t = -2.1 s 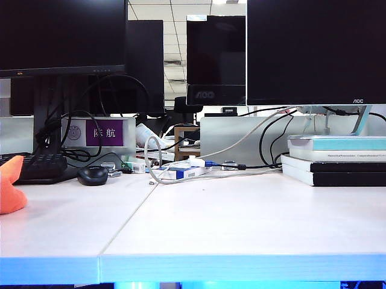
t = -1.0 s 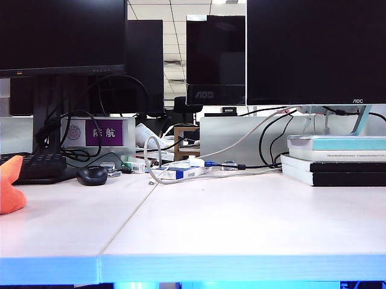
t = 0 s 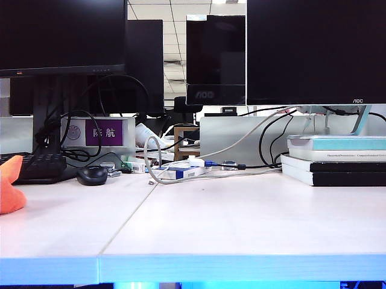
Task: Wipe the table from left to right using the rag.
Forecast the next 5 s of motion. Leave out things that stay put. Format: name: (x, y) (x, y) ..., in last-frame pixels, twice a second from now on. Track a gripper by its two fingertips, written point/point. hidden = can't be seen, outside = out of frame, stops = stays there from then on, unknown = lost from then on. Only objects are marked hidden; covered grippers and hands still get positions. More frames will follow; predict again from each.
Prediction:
orange rag: (8, 190) (8, 190) (8, 190) (8, 190) (9, 192) (9, 194) (9, 194) (22, 196) (47, 200) (82, 203) (115, 206)
robot's left gripper: outside outside outside outside outside outside outside (8, 212)/(9, 212) (53, 216)/(54, 216) (91, 221)/(93, 221) (128, 222)/(130, 222)

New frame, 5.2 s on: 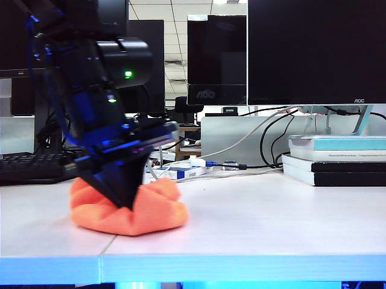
orange rag: (128, 207) (175, 209) (221, 210) (270, 210) (316, 211) (343, 212) (356, 213) (364, 213) (369, 213) (376, 213) hidden
robot's left gripper: (139, 223)/(141, 223) (180, 230)/(182, 230) (234, 226)/(236, 226) (276, 224)/(279, 223) (335, 228)/(338, 227) (367, 224)/(370, 223) outside outside outside outside outside

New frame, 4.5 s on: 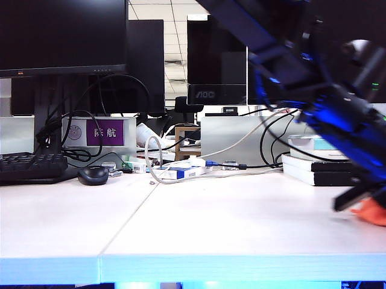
orange rag: (376, 213) hidden hidden hidden (384, 210) (383, 203) (380, 190) (376, 179) (369, 167) (363, 150) (360, 140)
robot's left gripper: outside outside outside outside outside (213, 14)/outside outside outside outside outside outside

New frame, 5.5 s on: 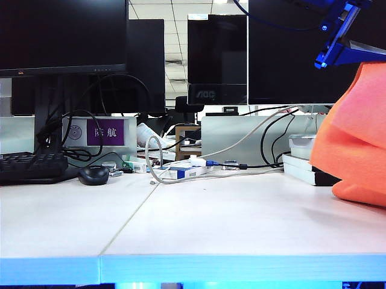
orange rag: (358, 137) (358, 137) (357, 137) (356, 138) (358, 165) (360, 192) stops

